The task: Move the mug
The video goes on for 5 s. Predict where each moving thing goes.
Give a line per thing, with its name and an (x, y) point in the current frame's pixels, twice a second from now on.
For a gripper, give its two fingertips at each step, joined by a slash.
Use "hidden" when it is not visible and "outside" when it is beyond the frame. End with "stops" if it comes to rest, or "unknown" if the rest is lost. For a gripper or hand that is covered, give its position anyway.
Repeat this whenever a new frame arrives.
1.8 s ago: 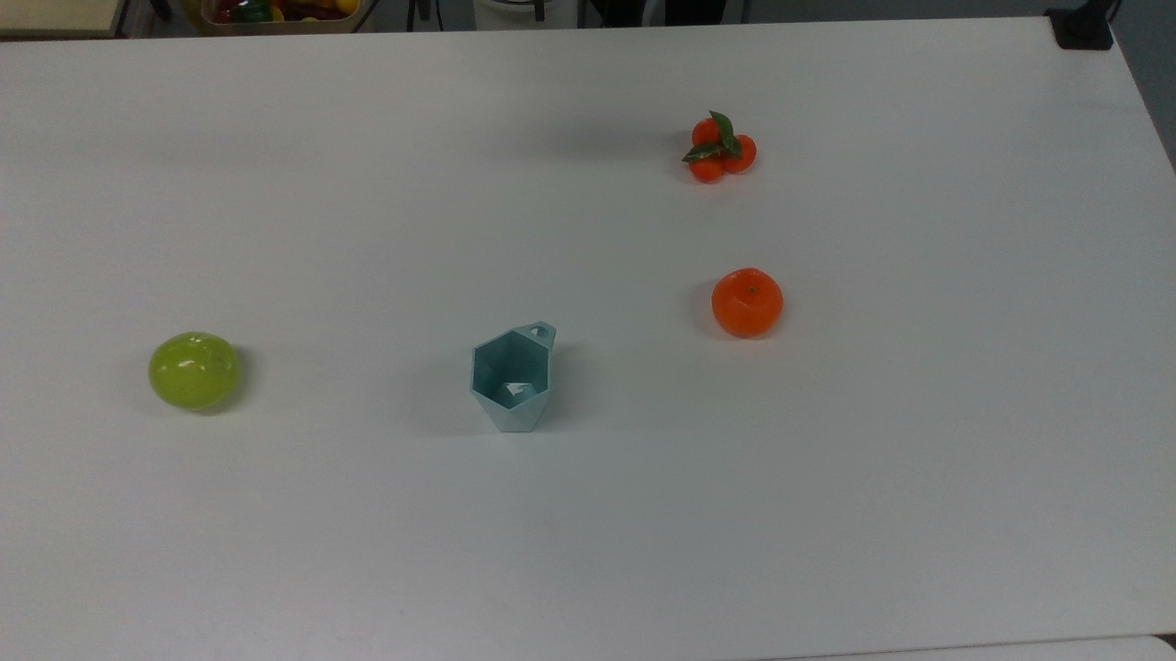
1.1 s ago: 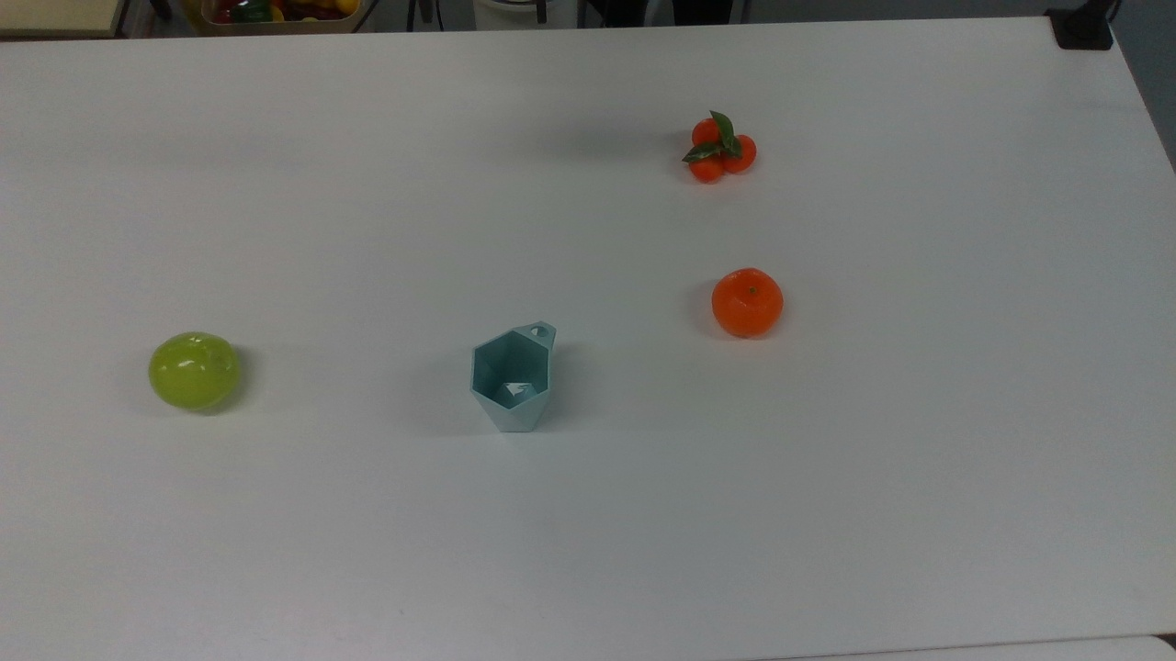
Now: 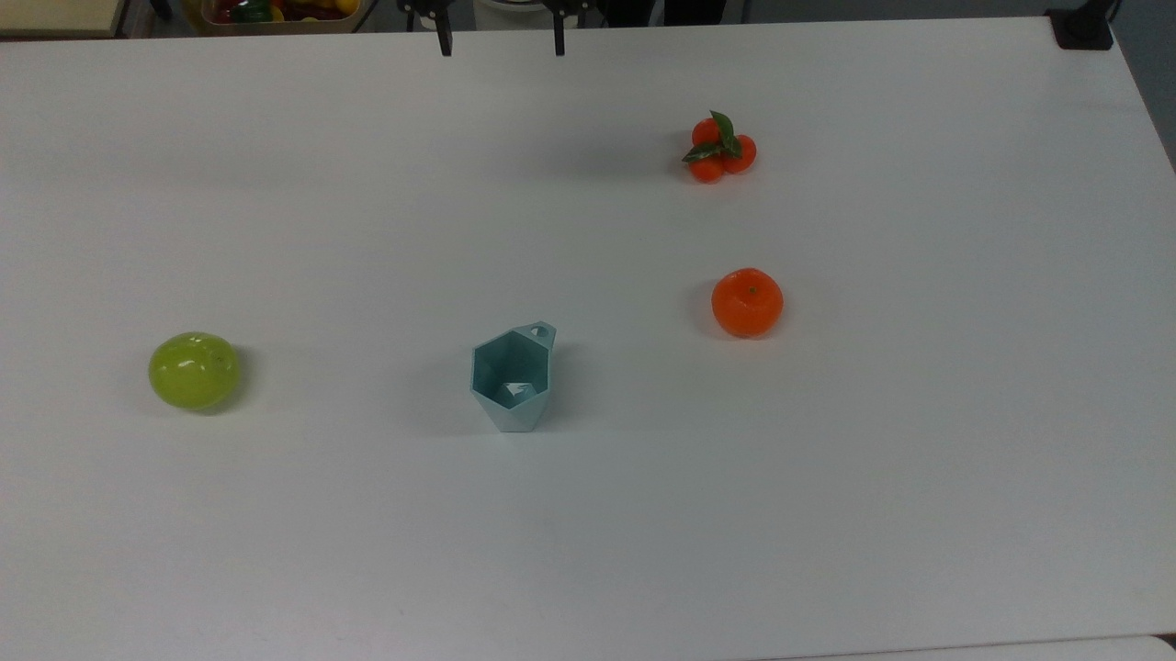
light blue hexagonal mug: (513, 378) (513, 378) (513, 378) (513, 378) (513, 378) (513, 378) (513, 378) (513, 378) (514, 382) (512, 383) (499, 344)
gripper: (453, 49)/(555, 49) (466, 121)/(565, 130) (481, 187)/(575, 201) (492, 255)/(578, 280) (495, 297)/(577, 323) (501, 328)/(573, 350) (514, 340)/(570, 357) (523, 347)/(561, 358) (529, 352)/(549, 358) (528, 353)/(548, 359) (517, 322)/(538, 329)

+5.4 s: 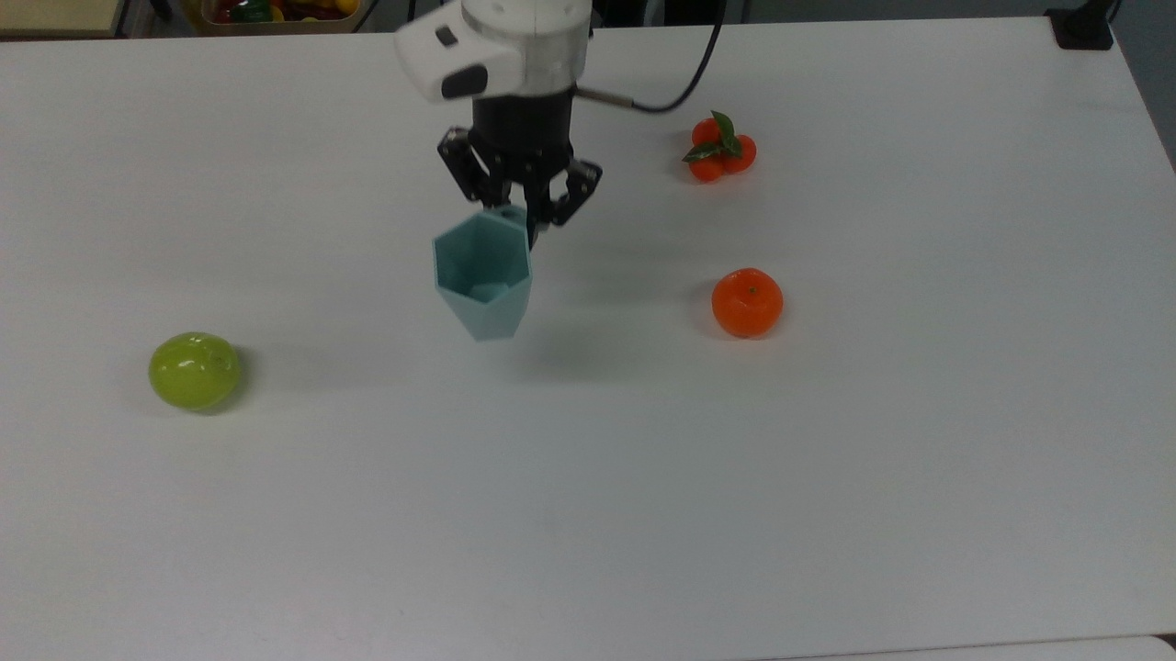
light blue hexagonal mug: (483, 272) (471, 133) (488, 72) (472, 94) (457, 131) (457, 159) (459, 169) stops
gripper: (504, 237)/(527, 244) (480, 88)/(505, 91) (487, 34)/(509, 34) (468, 63)/(488, 62) (452, 106)/(471, 105) (452, 137)/(471, 135) (452, 139)/(472, 136) (444, 140)/(483, 136) (418, 114)/(495, 108) (409, 4)/(504, 6) outside

